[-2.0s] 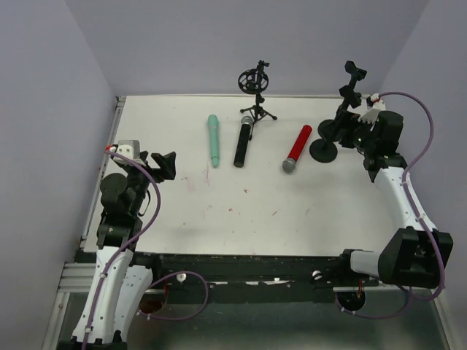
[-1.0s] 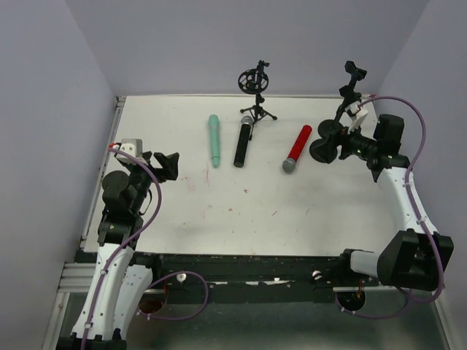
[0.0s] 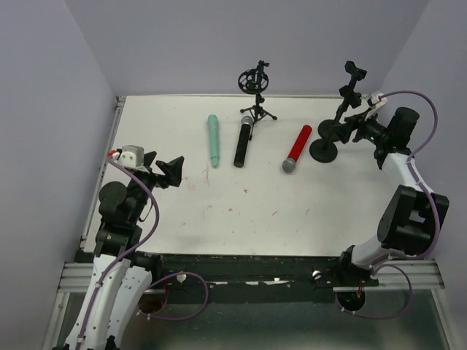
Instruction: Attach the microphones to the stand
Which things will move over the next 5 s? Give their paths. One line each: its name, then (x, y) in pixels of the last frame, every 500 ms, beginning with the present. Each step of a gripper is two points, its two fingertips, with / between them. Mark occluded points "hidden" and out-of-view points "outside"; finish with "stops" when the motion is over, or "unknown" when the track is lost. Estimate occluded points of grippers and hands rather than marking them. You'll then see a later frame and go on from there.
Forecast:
black round-base microphone stand: (334, 128) (334, 128) (333, 129) (332, 138) (320, 173) (312, 188) (312, 190) (306, 190) (284, 185) (273, 180) (272, 179)
robot's left gripper: (157, 151)/(182, 156) (157, 151)/(183, 156) (159, 151)/(184, 156) (160, 151)/(185, 157) (162, 150)/(187, 157) (174, 150)/(197, 159) (184, 154)/(204, 158) (183, 155)/(203, 160) (182, 155)/(202, 161) (185, 158)/(205, 156) (204, 148)/(224, 146)
robot's right gripper: (331, 127)/(345, 119) (333, 122)/(343, 116) (336, 119)/(338, 118) (337, 126)/(339, 124) (322, 165)/(323, 163) (311, 190)/(313, 178) (310, 191)/(316, 170) (304, 185)/(305, 181) (271, 177)/(271, 174) (265, 180)/(267, 161) (287, 175)/(295, 153)

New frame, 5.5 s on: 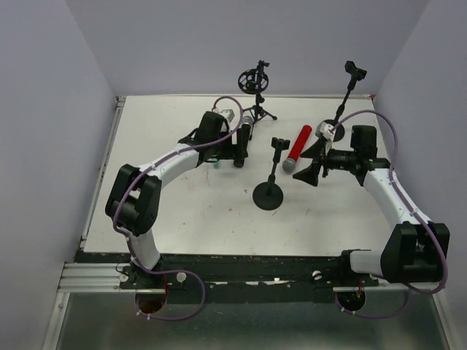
robot's left gripper: (227, 153)/(246, 154) (230, 149)/(248, 152) (248, 165)/(260, 179) (269, 161)/(281, 174) (276, 159)/(280, 163) (281, 166)/(281, 166) (282, 171)/(282, 171) (277, 168)/(278, 181) (243, 149)/(256, 166) (233, 146)/(252, 148) (237, 155)/(249, 157)
robot's right gripper: (293, 175)/(300, 156) (292, 183)/(295, 163) (292, 182)/(295, 163) (292, 182)/(296, 163) stops

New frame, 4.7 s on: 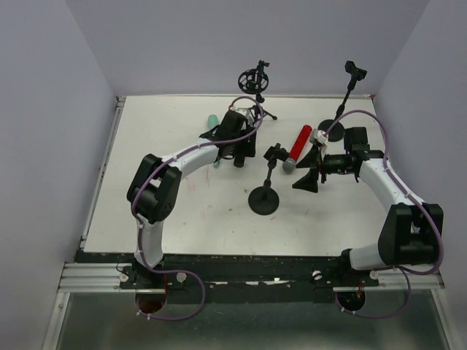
black microphone with silver head: (243, 141) (245, 141) (243, 141) (237, 149) (227, 169) (226, 186) (228, 193) (228, 192) (223, 187) (218, 165) (244, 129)
robot's left gripper: (235, 150)/(253, 152) (235, 157)/(247, 158) (233, 159)/(244, 161) (230, 167)/(237, 168) (217, 192)/(224, 192) (219, 205)/(226, 205) (216, 213)/(231, 214) (218, 200)/(233, 200) (215, 207)/(225, 208) (213, 187)/(222, 192) (247, 140)/(253, 151)
robot's right gripper: (293, 185)/(296, 167) (293, 185)/(296, 167) (293, 184)/(297, 165) (293, 183)/(297, 164) (303, 175)/(308, 157) (303, 194)/(304, 177) (303, 199)/(302, 181) (303, 200)/(302, 181) (303, 200)/(302, 181) (307, 179)/(316, 160) (308, 140)/(310, 116)

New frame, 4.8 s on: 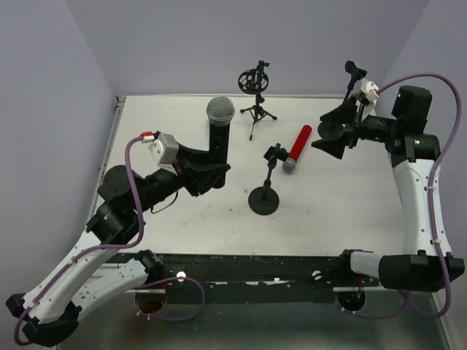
black round-base microphone stand: (267, 182) (267, 182) (267, 182) (267, 182) (267, 182) (267, 183) (268, 186) (269, 192) stops
black microphone with silver head: (219, 141) (281, 112) (245, 162) (242, 175) (241, 174) (242, 171) (243, 166) (251, 163) (259, 165) stops
robot's left gripper: (223, 154)/(231, 164) (279, 128)/(285, 139) (242, 173)/(247, 185) (237, 187)/(242, 197) (236, 185)/(242, 195) (235, 183)/(241, 193) (235, 177)/(242, 186) (246, 175)/(252, 184) (257, 177)/(262, 185) stops
robot's right gripper: (312, 142)/(319, 119) (306, 150)/(303, 122) (294, 161)/(293, 134) (283, 169)/(276, 142) (280, 170)/(272, 145) (278, 167)/(271, 145) (277, 164)/(272, 151) (278, 171)/(275, 158) stops

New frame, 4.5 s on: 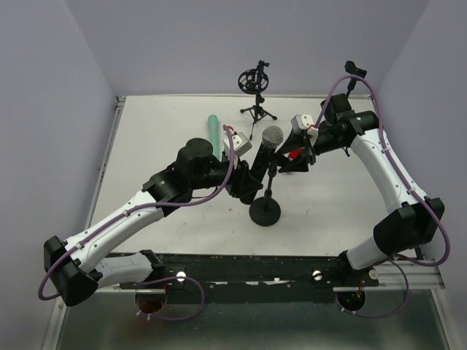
black round-base microphone stand: (269, 192) (268, 193) (268, 193) (266, 193) (260, 190) stops
black microphone with silver head: (260, 163) (257, 162) (255, 161) (251, 163) (252, 166) (248, 168) (236, 170) (236, 170) (236, 170) (239, 166) (244, 160)
robot's left gripper: (257, 176)/(263, 184) (257, 176)/(263, 184) (251, 175)/(257, 183) (248, 178)/(253, 187) (248, 180)/(254, 189) (243, 181)/(248, 191) (234, 181)/(240, 191) (234, 181)/(240, 191) (234, 182)/(240, 191) (232, 180)/(238, 189) (235, 166)/(240, 176)
robot's right gripper: (278, 171)/(274, 156) (278, 173)/(273, 156) (278, 174)/(273, 158) (278, 179)/(271, 157) (275, 170)/(274, 168) (280, 182)/(271, 157) (267, 176)/(264, 149) (265, 176)/(263, 152) (266, 178)/(263, 156) (266, 175)/(265, 165) (266, 176)/(265, 166)

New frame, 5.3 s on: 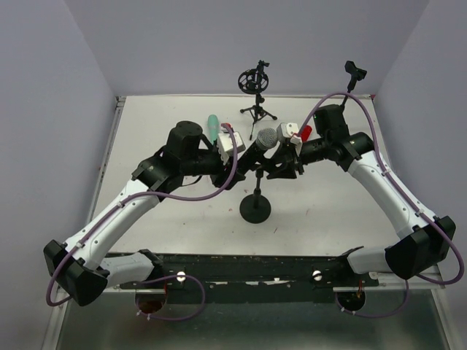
black round-base microphone stand: (258, 191) (258, 191) (258, 191) (258, 191) (258, 191) (257, 191) (257, 190) (259, 189) (261, 189) (254, 186) (244, 183)
black microphone with silver head: (247, 157) (252, 158) (254, 159) (256, 160) (256, 160) (254, 159) (254, 158) (261, 158) (267, 160) (258, 155) (245, 148)
robot's left gripper: (242, 167)/(246, 177) (247, 169)/(251, 179) (248, 168)/(252, 179) (223, 155)/(238, 181) (224, 189)/(238, 209) (240, 190)/(256, 207) (252, 180)/(270, 192) (261, 177)/(275, 184) (269, 180)/(269, 180) (266, 186)/(266, 186) (251, 174)/(251, 174)
robot's right gripper: (266, 176)/(265, 166) (267, 177)/(265, 167) (268, 187)/(262, 161) (275, 184)/(271, 158) (281, 186)/(284, 165) (283, 179)/(287, 159) stops

